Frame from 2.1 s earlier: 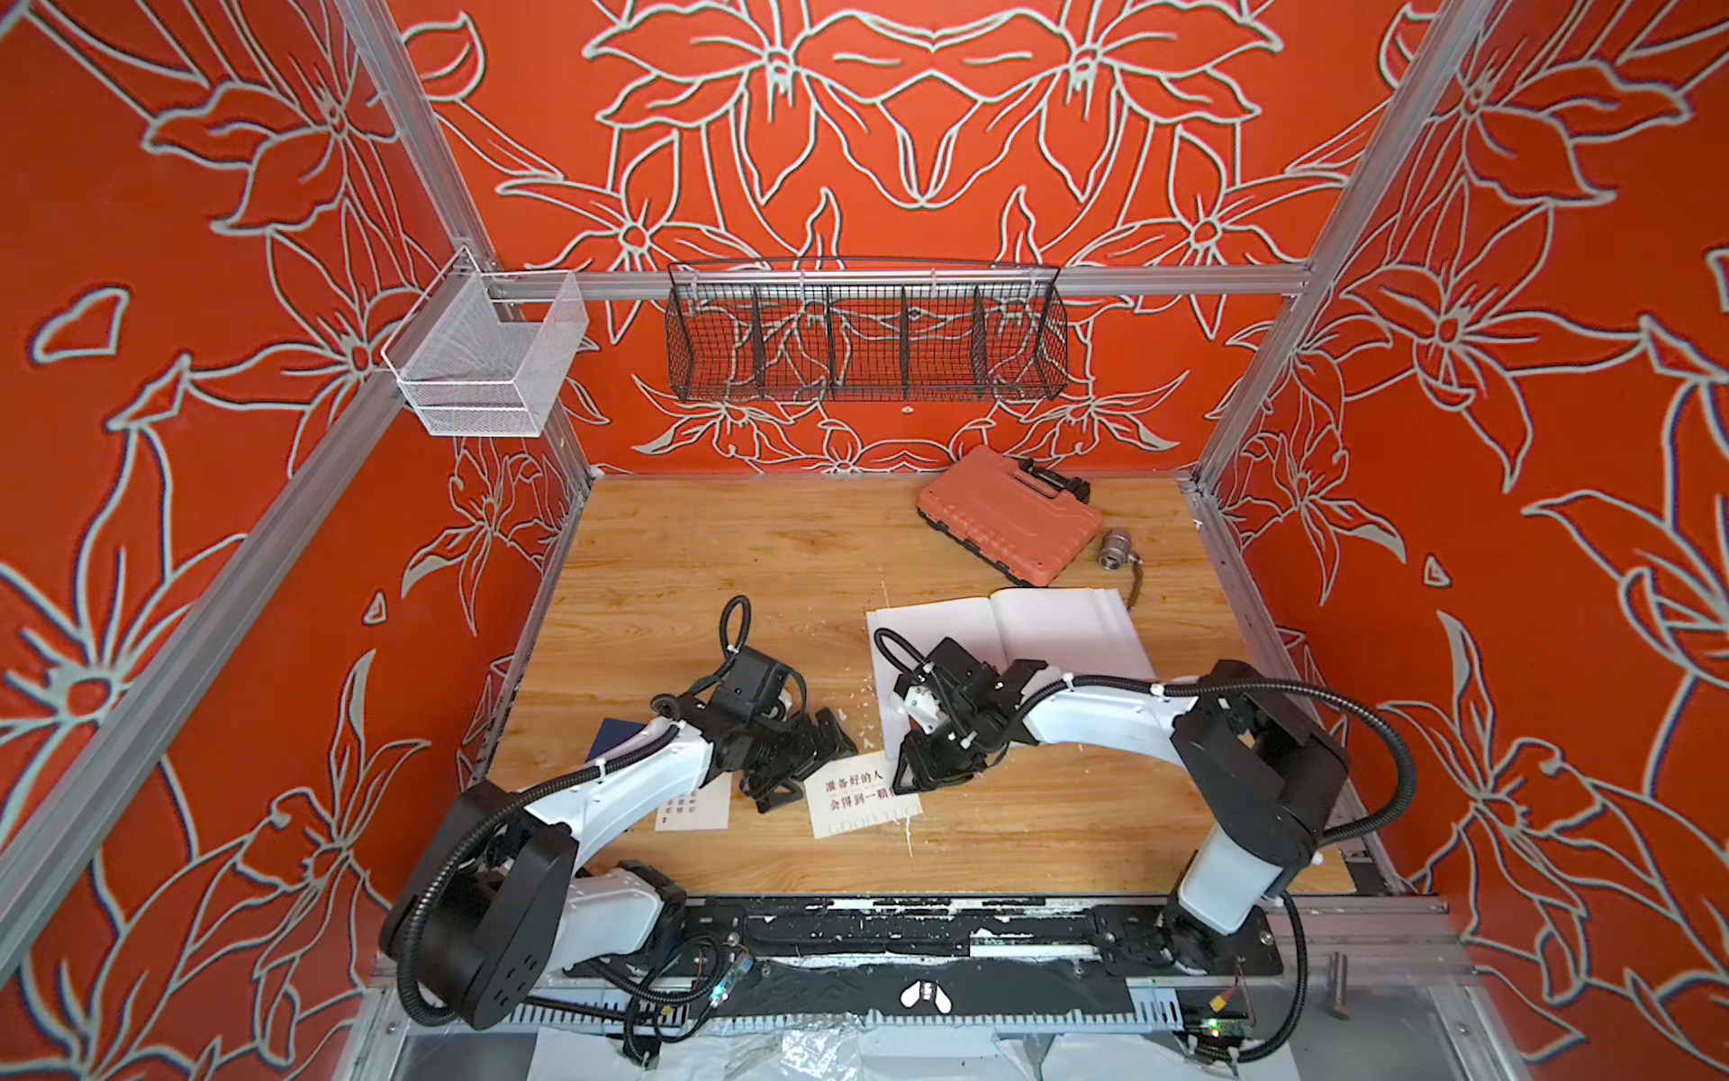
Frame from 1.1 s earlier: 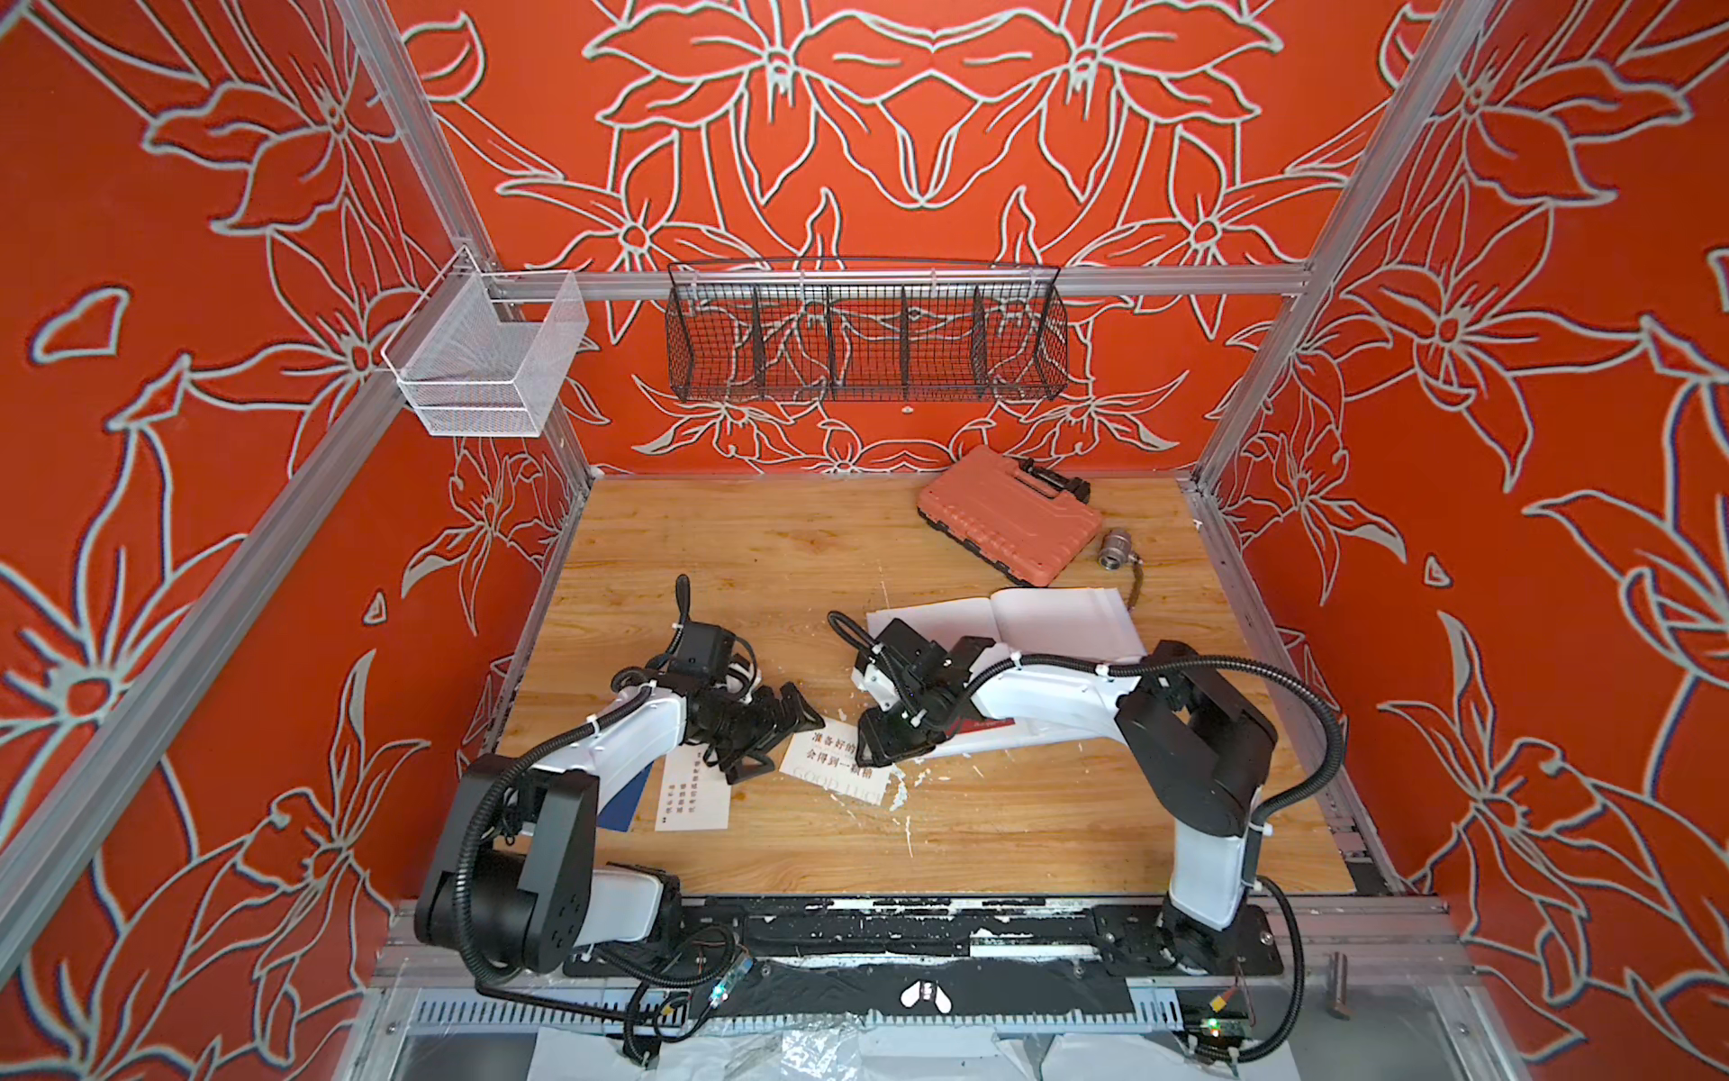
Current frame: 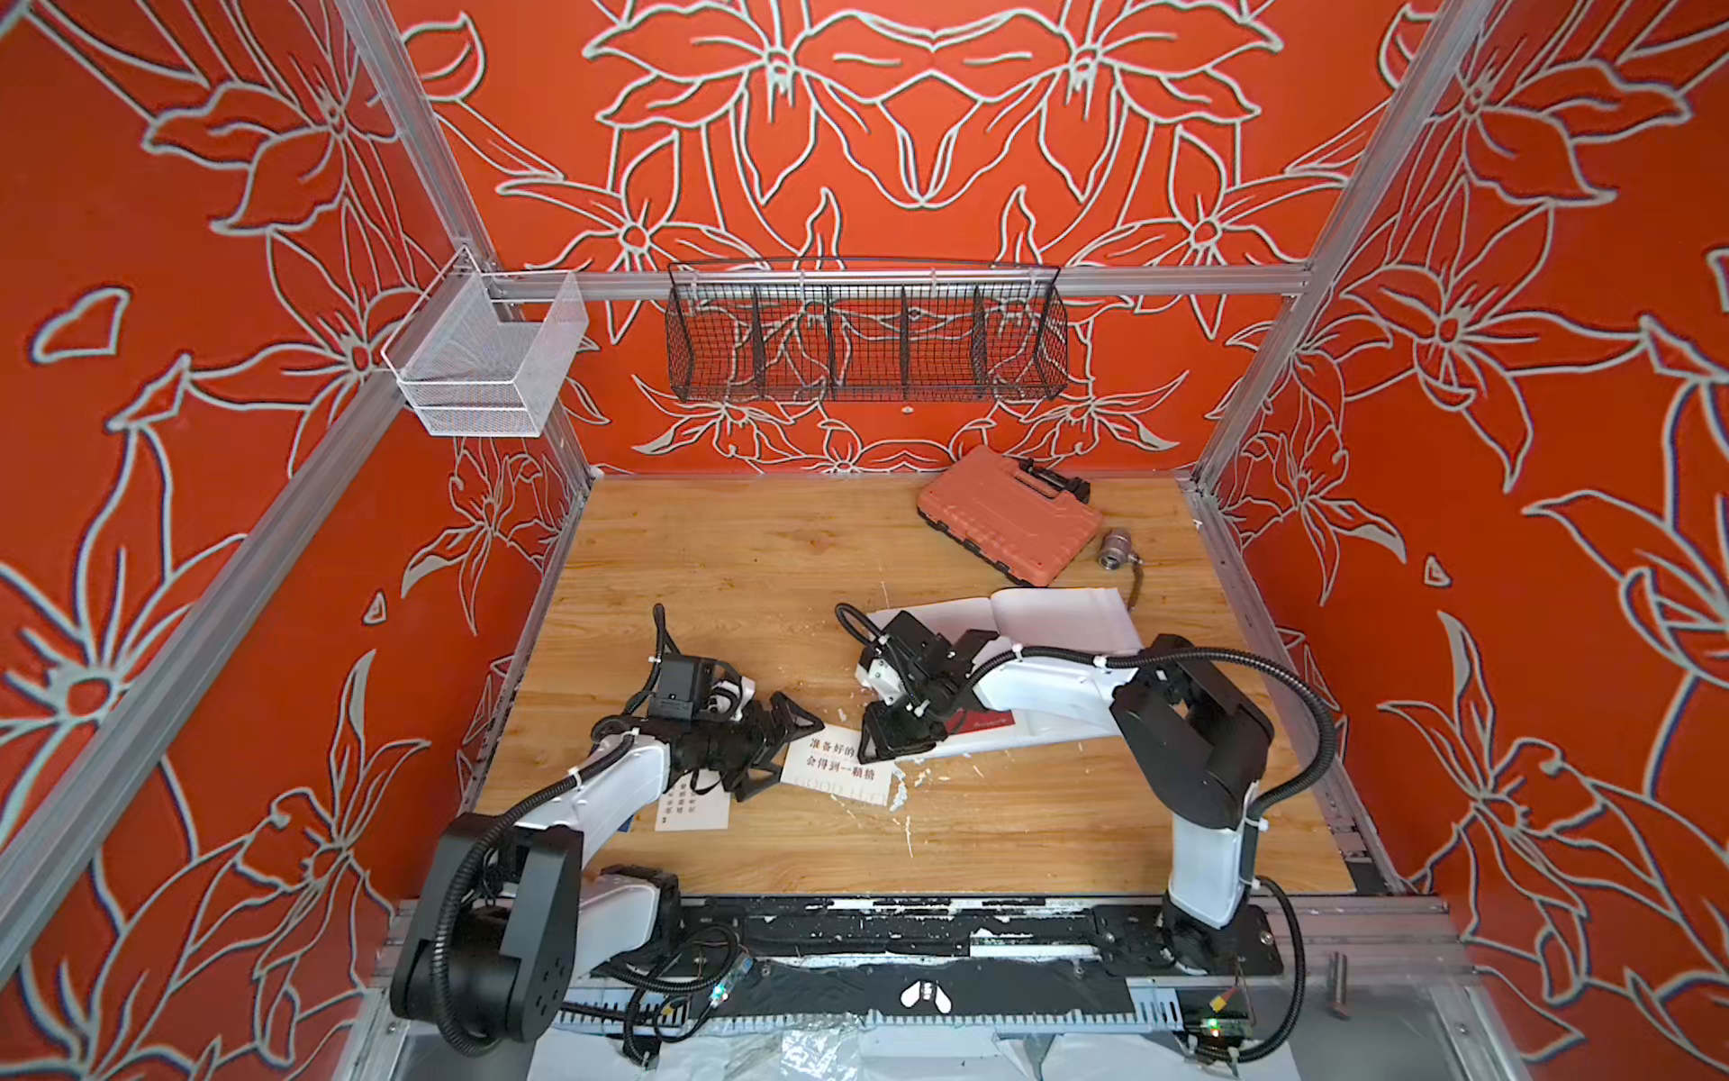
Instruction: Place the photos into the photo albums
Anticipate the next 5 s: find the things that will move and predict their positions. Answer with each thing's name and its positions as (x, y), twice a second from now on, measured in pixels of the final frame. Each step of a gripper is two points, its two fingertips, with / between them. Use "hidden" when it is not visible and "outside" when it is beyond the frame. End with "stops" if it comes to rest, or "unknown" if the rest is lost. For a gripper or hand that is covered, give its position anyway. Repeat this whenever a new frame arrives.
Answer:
cream card with large red characters: (838, 762) (841, 760) (843, 755) (841, 754) (838, 759) (838, 759) (839, 758) (836, 748) (825, 707) (829, 660) (840, 645)
left gripper: (821, 724)/(778, 776) (819, 725)/(789, 760) (804, 732)/(798, 739) (793, 721)/(783, 732) (794, 720)/(767, 746) (807, 744)/(776, 778) (810, 739)/(788, 764) (801, 733)/(798, 738) (790, 695)/(787, 701) (793, 653)/(790, 659) (803, 643)/(801, 650)
right gripper: (859, 759)/(870, 757) (859, 759)/(870, 757) (858, 757)/(869, 755) (861, 741)/(872, 739) (869, 723)/(880, 719) (867, 749)/(878, 743) (867, 749)/(878, 743) (864, 745)/(875, 741) (863, 708)/(875, 711) (859, 669)/(882, 684) (860, 655)/(883, 669)

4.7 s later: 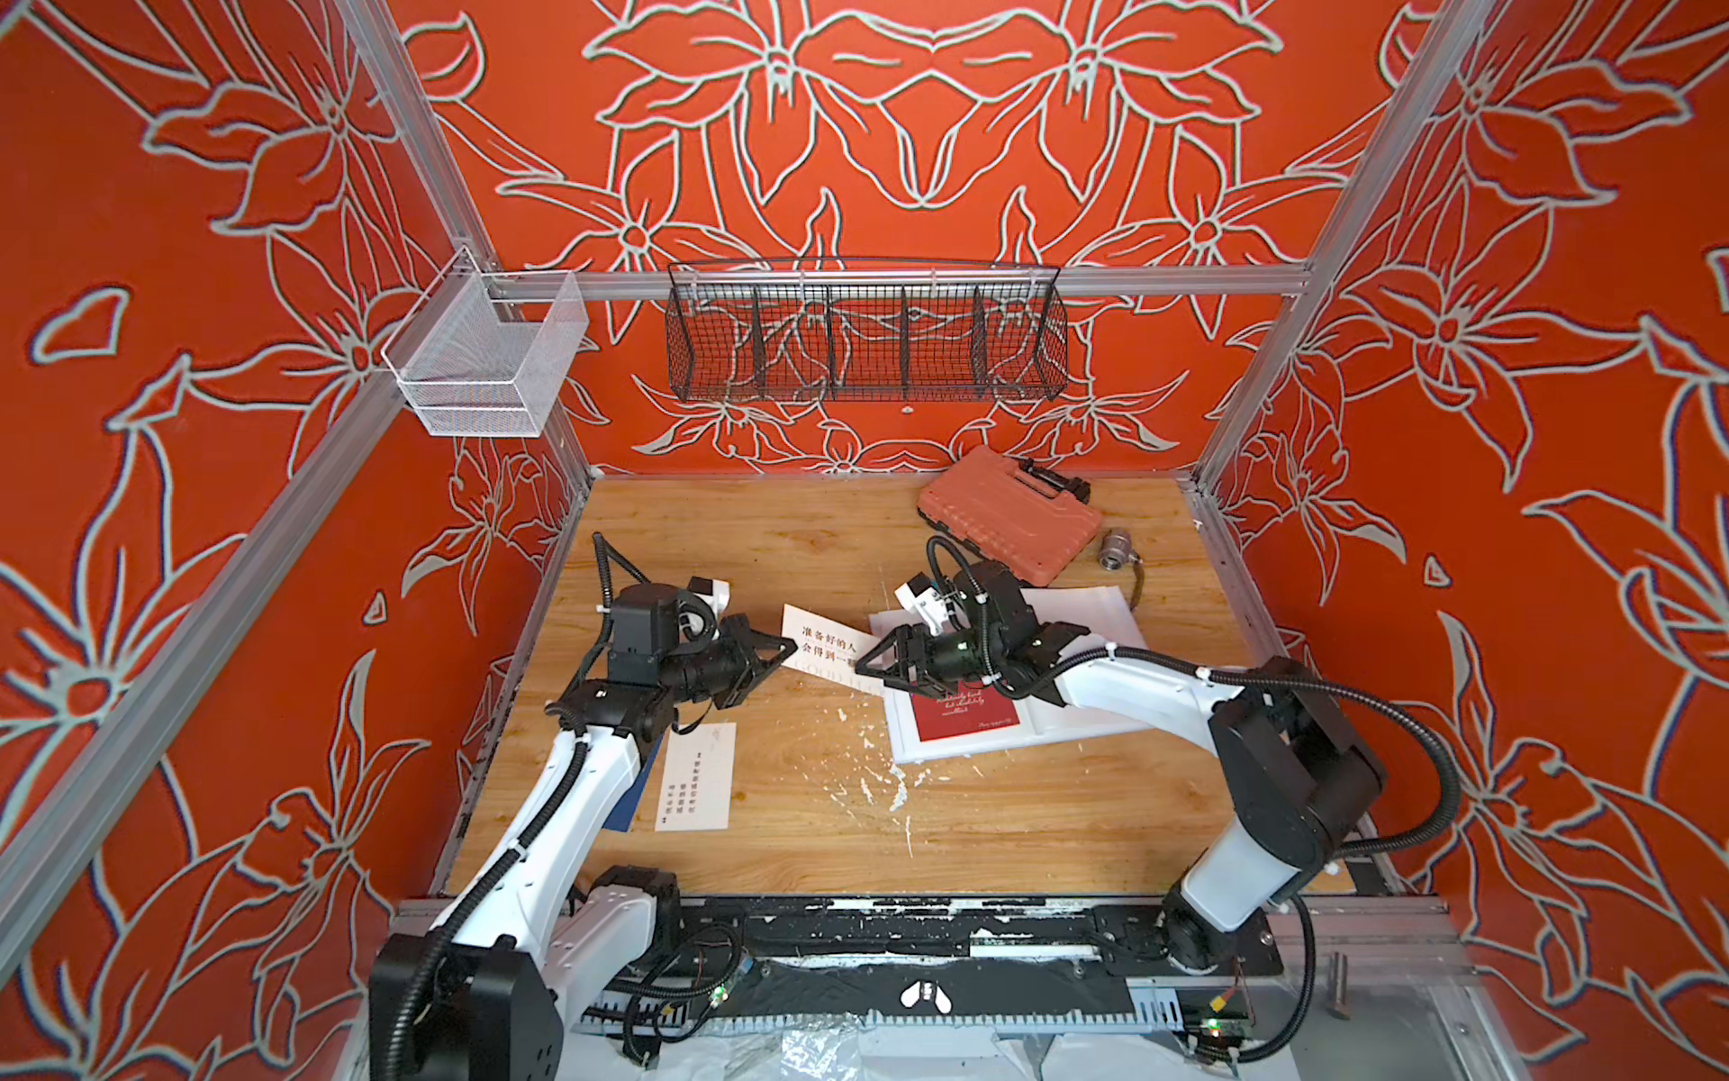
cream card with large red characters: (835, 649) (843, 643) (856, 640) (978, 597) (1035, 603) (1036, 603) (1037, 603) (1035, 614) (1030, 617) (1010, 620) (996, 622)
left gripper: (797, 643)/(794, 649) (808, 643)/(805, 651) (824, 630)/(802, 654) (870, 578)/(838, 600) (905, 613)/(870, 630) (902, 619)/(865, 634) stops
right gripper: (854, 665)/(883, 684) (864, 649)/(883, 659) (881, 640)/(886, 649) (994, 592)/(1000, 597) (1046, 592)/(1051, 597) (1050, 592)/(1055, 597) (1054, 592)/(1059, 597) (1048, 603)/(1053, 609) (1042, 606)/(1048, 612) (1026, 611)/(1031, 616) (1015, 615)/(1027, 620)

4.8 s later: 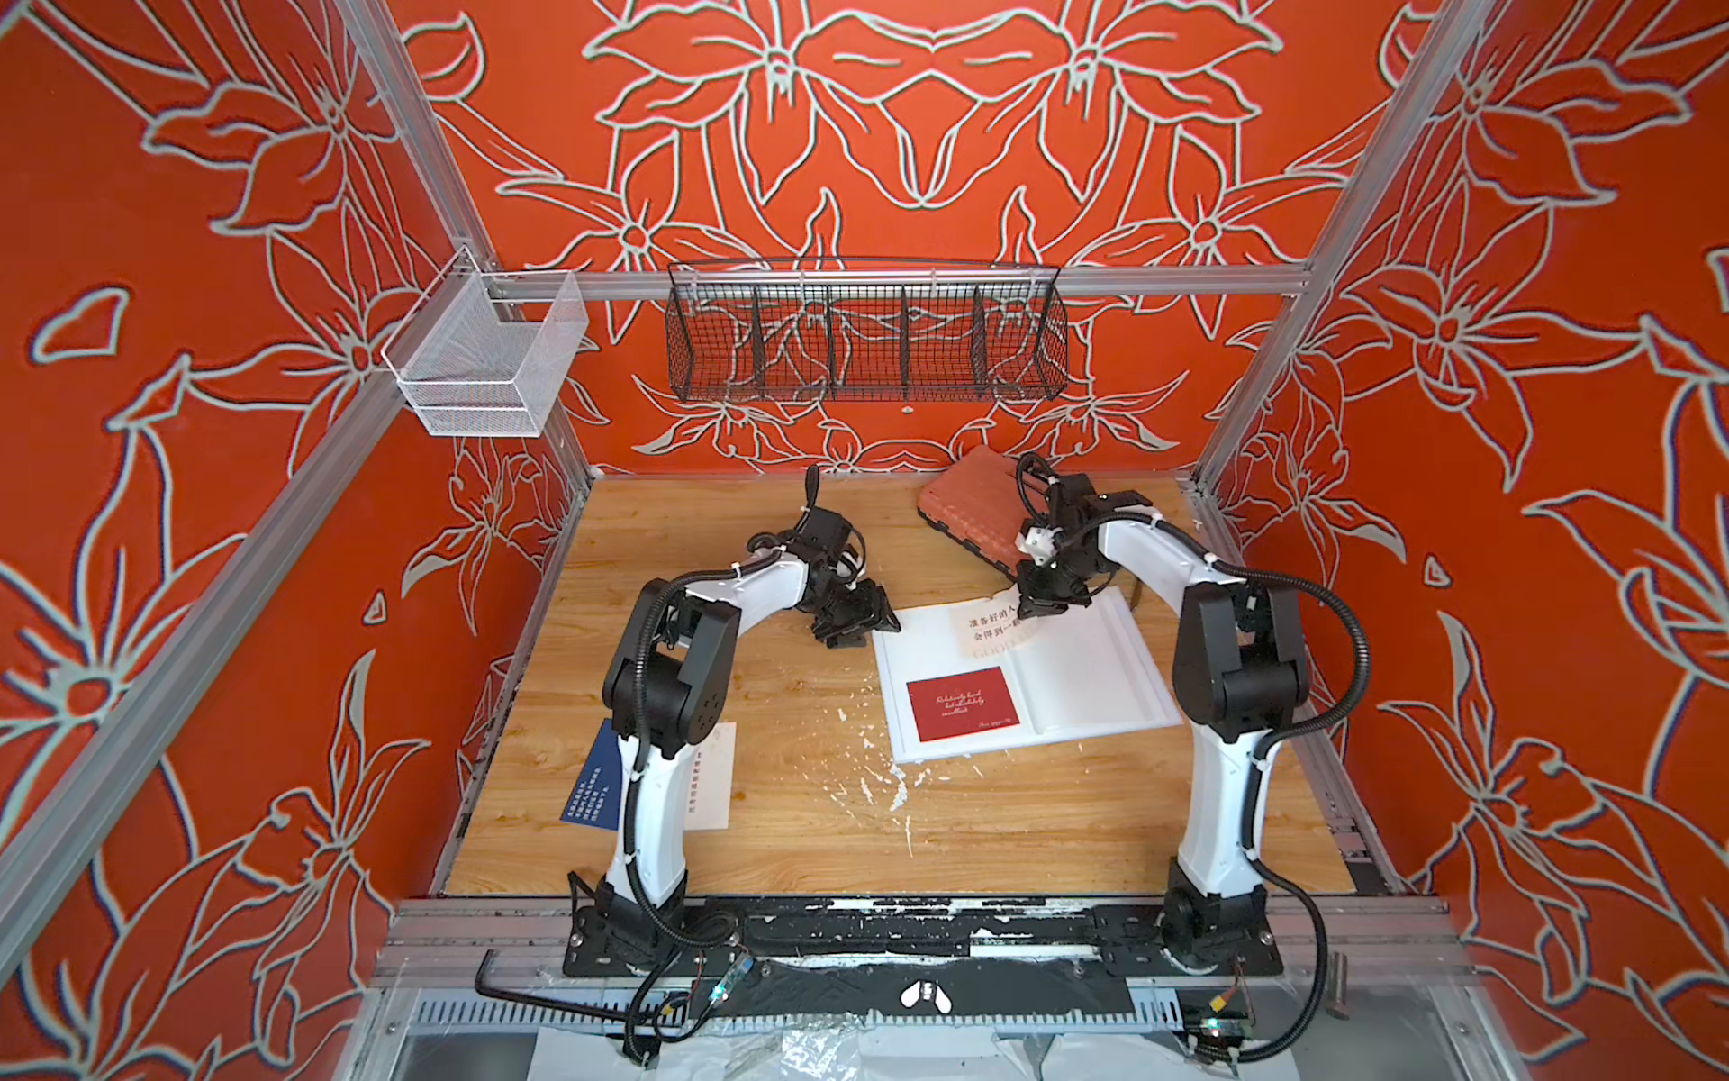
cream card with large red characters: (997, 622) (995, 623) (990, 625) (970, 629) (954, 632) stops
right gripper: (1016, 613)/(1021, 619) (1013, 618)/(1035, 622) (1006, 622)/(1041, 625) (984, 624)/(1021, 626) (968, 628)/(1005, 629) (964, 628)/(999, 630) (966, 625)/(1001, 628) (962, 629)/(997, 632) (963, 630)/(998, 632) (979, 626)/(1015, 629) (1023, 632)/(1066, 642)

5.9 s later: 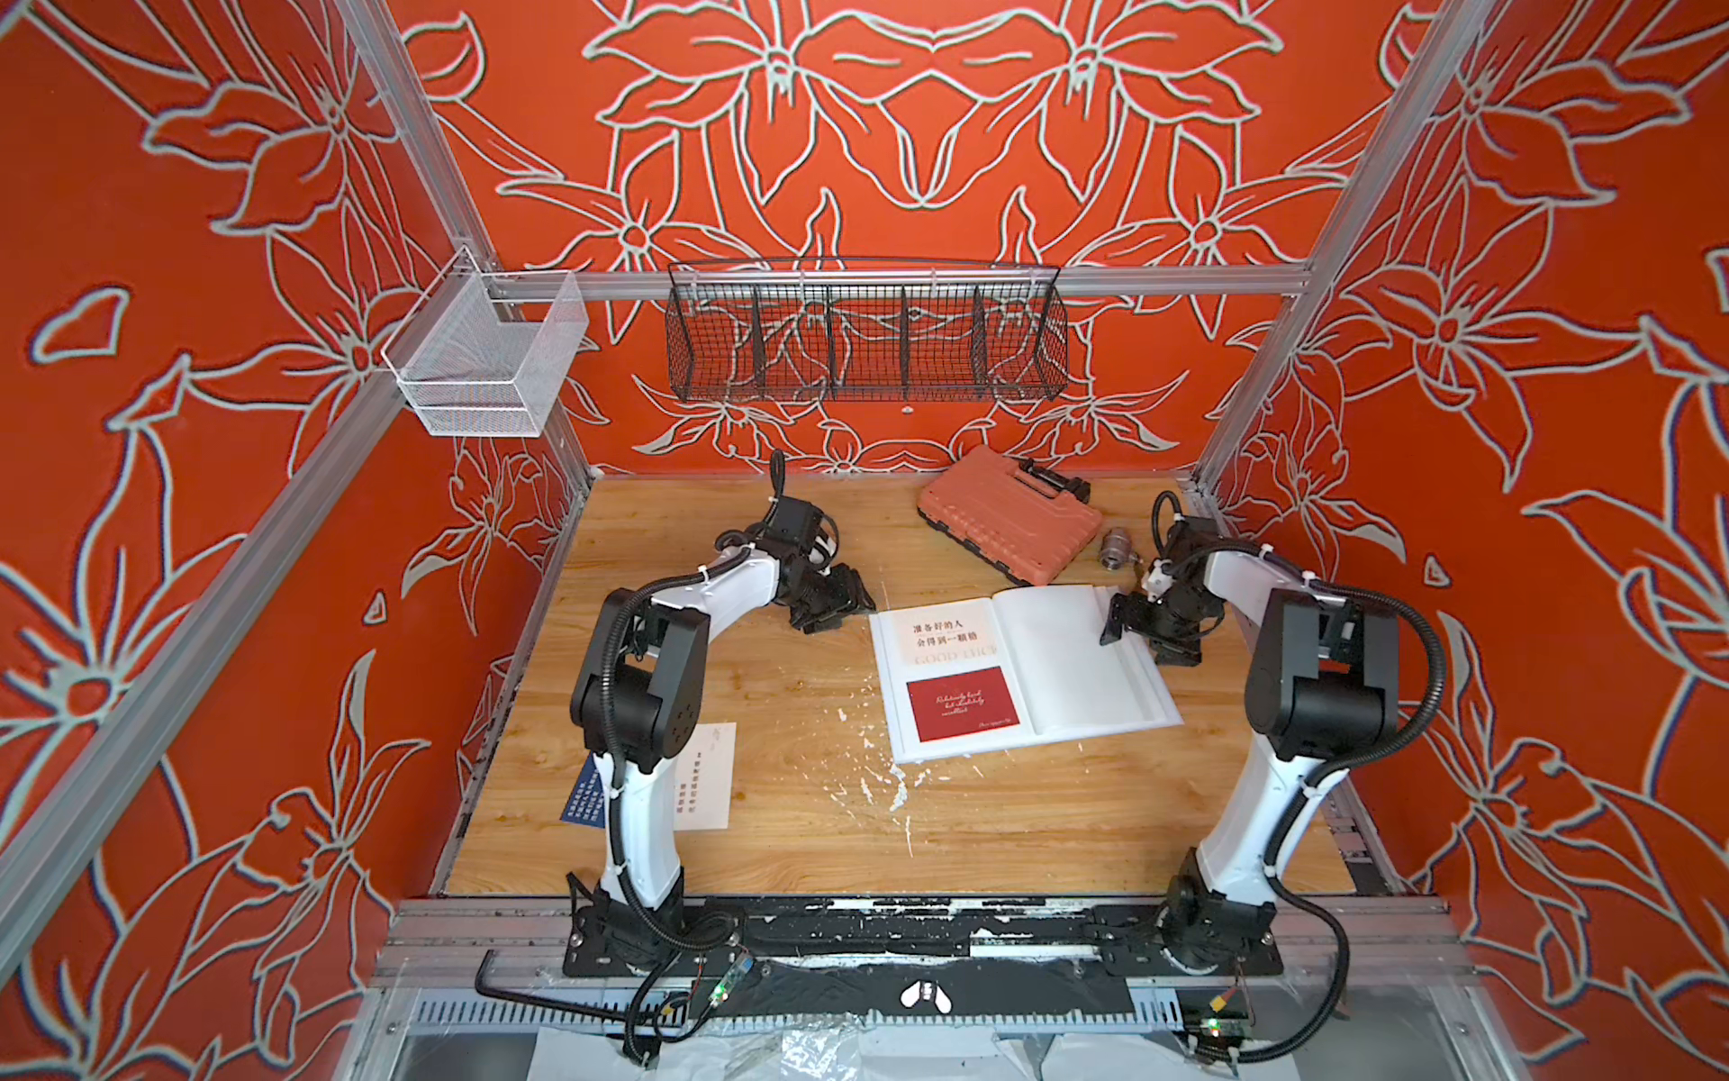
open white photo album: (1021, 676) (1000, 674) (983, 673) stops
left gripper: (875, 611)/(838, 624) (823, 600)/(780, 627) (776, 606)/(731, 647) (754, 677)/(711, 732) (741, 715)/(698, 781) (742, 705)/(694, 774) (743, 696)/(690, 768) (740, 705)/(686, 779) (736, 728)/(682, 803) (743, 713)/(690, 787) (746, 705)/(690, 782)
right gripper: (1102, 643)/(1156, 665) (1056, 601)/(1090, 624) (1005, 571)/(1024, 593) (936, 587)/(958, 599) (892, 598)/(917, 603) (886, 600)/(912, 603) (880, 602)/(907, 603) stops

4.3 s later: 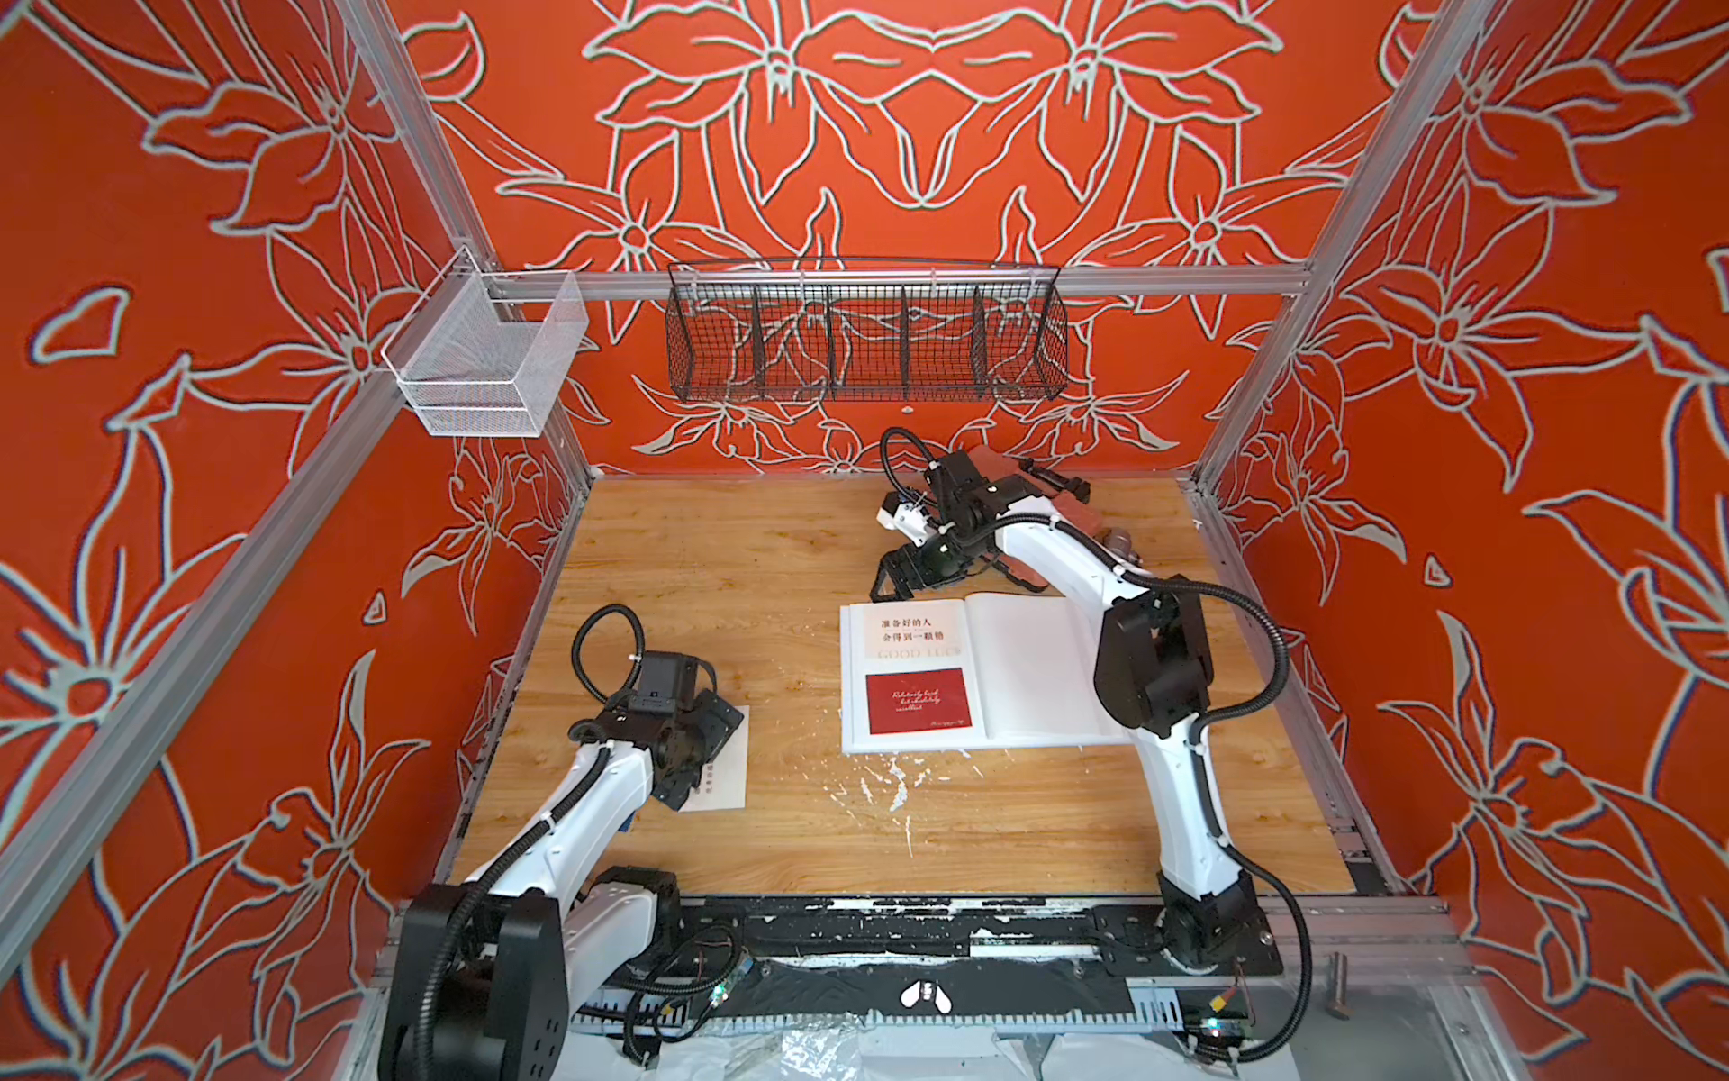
cream card with small red characters: (713, 757) (713, 757) (713, 757) (713, 757) (716, 752) (731, 726) (751, 692) (751, 692) (751, 692) (762, 685) (770, 686)
left gripper: (740, 722)/(689, 795) (747, 701)/(691, 777) (740, 728)/(685, 808) (733, 735)/(683, 818) (732, 738)/(683, 824) (744, 711)/(698, 793) (765, 684)/(719, 757) (756, 676)/(700, 746) (754, 659)/(710, 722) (770, 630)/(726, 683) (767, 632)/(724, 686)
right gripper: (870, 600)/(897, 603) (868, 602)/(895, 605) (865, 603)/(892, 605) (864, 603)/(891, 605) (862, 603)/(888, 606) (855, 606)/(880, 608) (824, 608)/(851, 608) (778, 635)/(811, 630) (773, 638)/(805, 632) (791, 629)/(823, 628) (797, 631)/(829, 633)

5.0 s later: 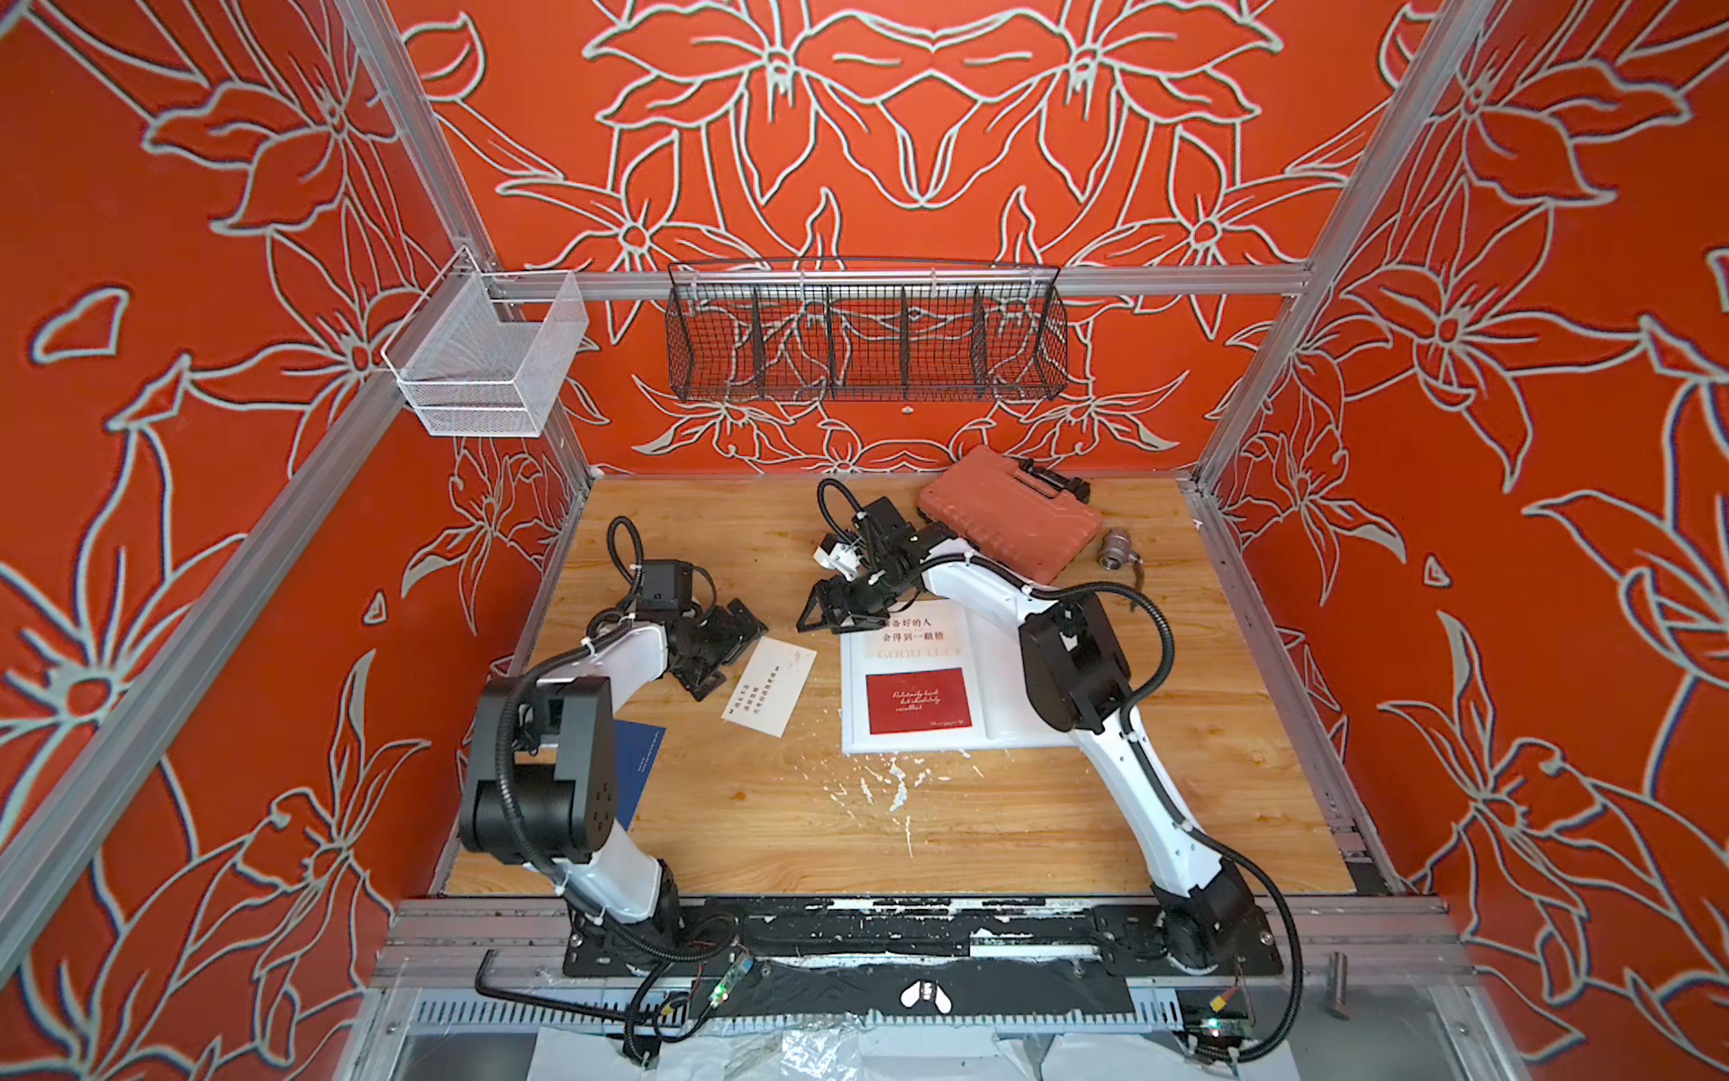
cream card with small red characters: (770, 686) (770, 686) (770, 686) (770, 686) (770, 686) (770, 686) (768, 685) (766, 682) (766, 673) (821, 590) (943, 570)
left gripper: (767, 630)/(724, 684) (762, 659)/(719, 719) (762, 659)/(719, 719) (767, 662)/(726, 719) (767, 662)/(727, 719) (767, 662)/(727, 719) (769, 662)/(729, 717) (770, 662)/(729, 716) (764, 639)/(720, 693) (783, 548)/(731, 593) (869, 533)/(830, 555)
right gripper: (797, 630)/(829, 632) (794, 643)/(829, 646) (792, 643)/(827, 648) (787, 643)/(822, 649) (784, 646)/(816, 654) (778, 643)/(811, 654) (783, 645)/(803, 654) (788, 646)/(797, 653) (789, 638)/(794, 643) (849, 564)/(855, 569) (973, 552)/(978, 560)

